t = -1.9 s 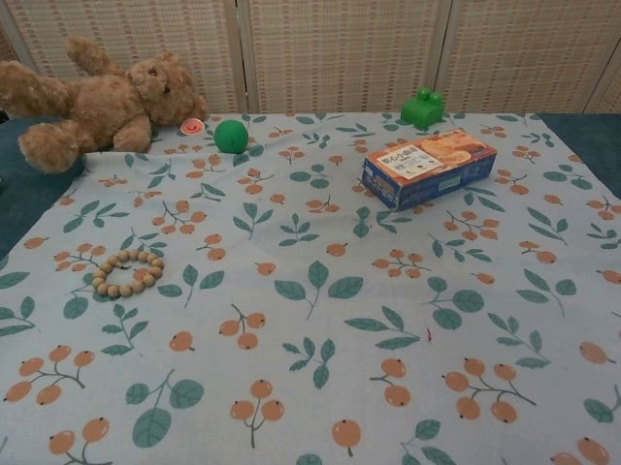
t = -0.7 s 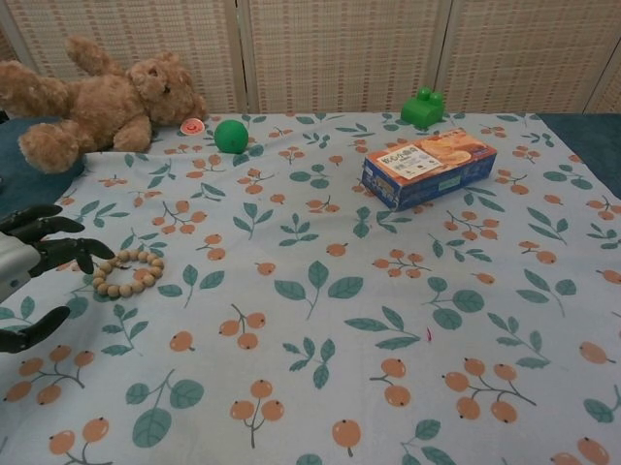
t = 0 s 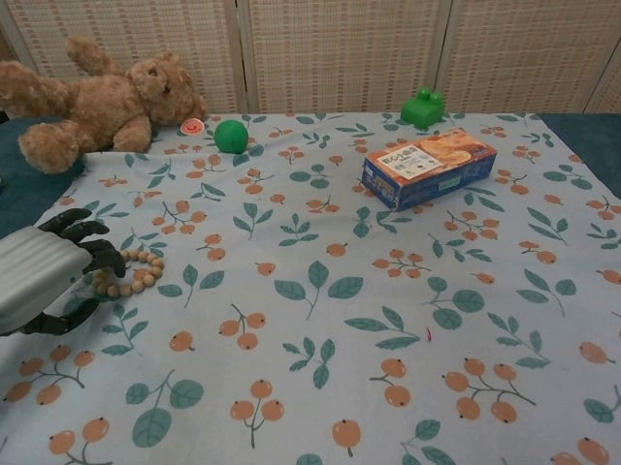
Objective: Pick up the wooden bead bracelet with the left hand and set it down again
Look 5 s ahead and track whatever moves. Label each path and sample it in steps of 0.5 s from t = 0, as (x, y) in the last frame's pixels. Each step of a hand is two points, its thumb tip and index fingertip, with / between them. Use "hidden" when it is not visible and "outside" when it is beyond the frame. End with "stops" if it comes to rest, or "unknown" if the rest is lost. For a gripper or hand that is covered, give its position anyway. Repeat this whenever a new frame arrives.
wooden bead bracelet: (128, 273) (127, 274) (107, 274) (97, 258) (88, 196) (80, 214) (92, 112) (78, 119) (85, 142) (94, 157) (104, 168)
five-fingered robot hand: (97, 300)/(122, 275) (104, 303)/(123, 284) (96, 294)/(107, 282) (94, 268)/(100, 260) (87, 196)/(95, 189) (89, 201)/(87, 193) (94, 109)/(91, 83) (64, 72)/(101, 94) (87, 117)/(107, 120) (99, 136)/(106, 136) (98, 136)/(113, 146)

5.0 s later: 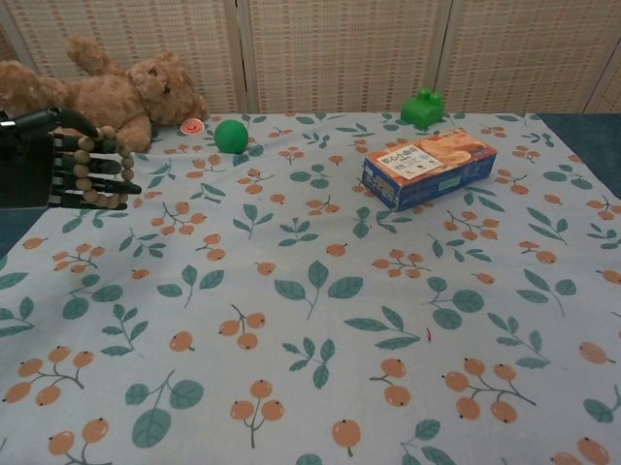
wooden bead bracelet: (104, 168) (104, 164) (110, 166) (116, 177) (120, 171) (121, 172) (117, 180) (109, 199) (115, 231) (139, 261) (163, 280)
five-fingered robot hand: (98, 136)/(113, 146) (104, 146)/(116, 139) (92, 112)/(133, 146) (98, 160)/(134, 156) (92, 153)/(140, 149) (91, 153)/(144, 152) (103, 128)/(154, 162) (102, 187)/(141, 208) (110, 271)/(144, 250) (132, 319)/(170, 266) (147, 306)/(179, 273)

